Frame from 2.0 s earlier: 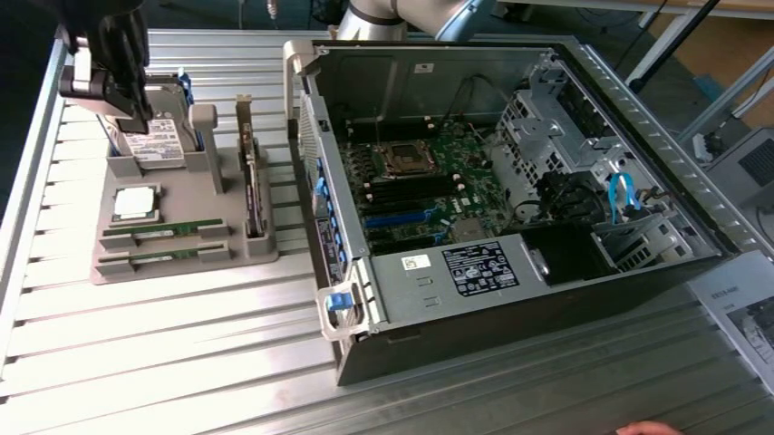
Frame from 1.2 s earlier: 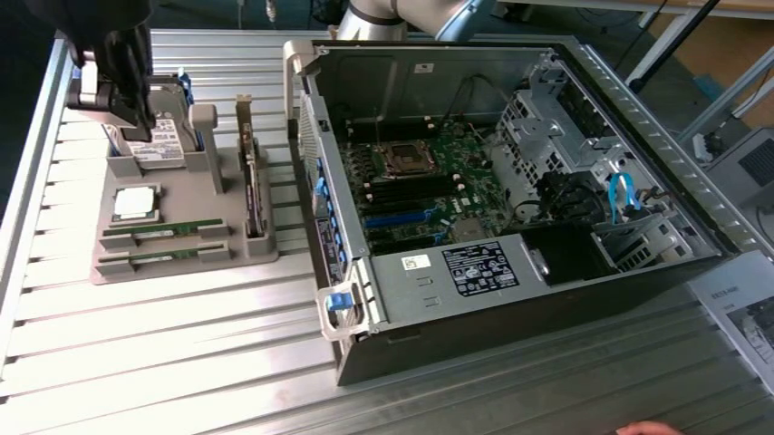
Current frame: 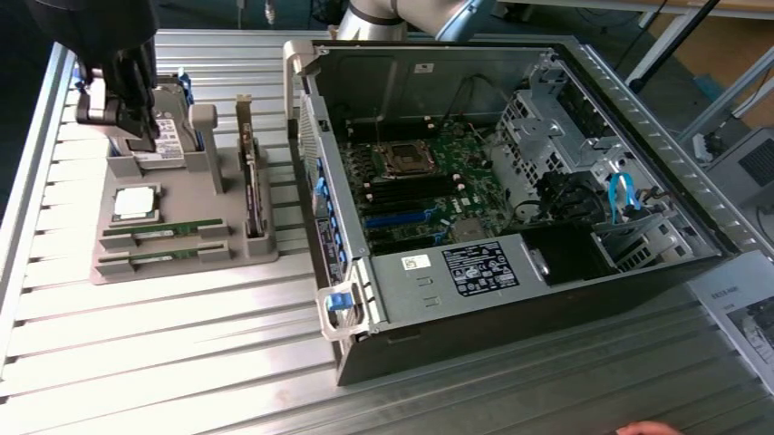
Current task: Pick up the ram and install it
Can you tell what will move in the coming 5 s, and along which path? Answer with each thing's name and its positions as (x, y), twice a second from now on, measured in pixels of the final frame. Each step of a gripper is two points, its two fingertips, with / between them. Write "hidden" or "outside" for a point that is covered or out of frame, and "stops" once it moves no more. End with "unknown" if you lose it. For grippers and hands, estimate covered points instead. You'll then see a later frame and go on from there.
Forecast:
black robot gripper: (132, 137)/(144, 147) (134, 142)/(146, 152) (137, 147)/(148, 156) (139, 151)/(150, 160) (142, 156)/(151, 164) (144, 160)/(153, 168) (146, 165)/(154, 171) (148, 169)/(156, 175) (151, 175)/(157, 179) (153, 179)/(159, 182) (155, 182)/(161, 185)

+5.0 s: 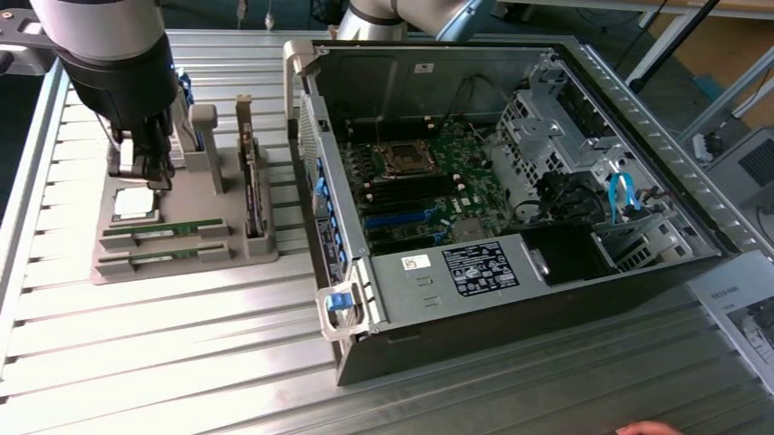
black robot gripper: (155, 182)/(161, 185) (158, 187)/(162, 188) (159, 191)/(164, 192) (161, 195)/(164, 195) (162, 198)/(166, 197) (163, 201)/(167, 198) (163, 202)/(167, 199) (163, 206)/(166, 202) (162, 212)/(166, 207) (162, 217)/(166, 212) (162, 223)/(166, 217)

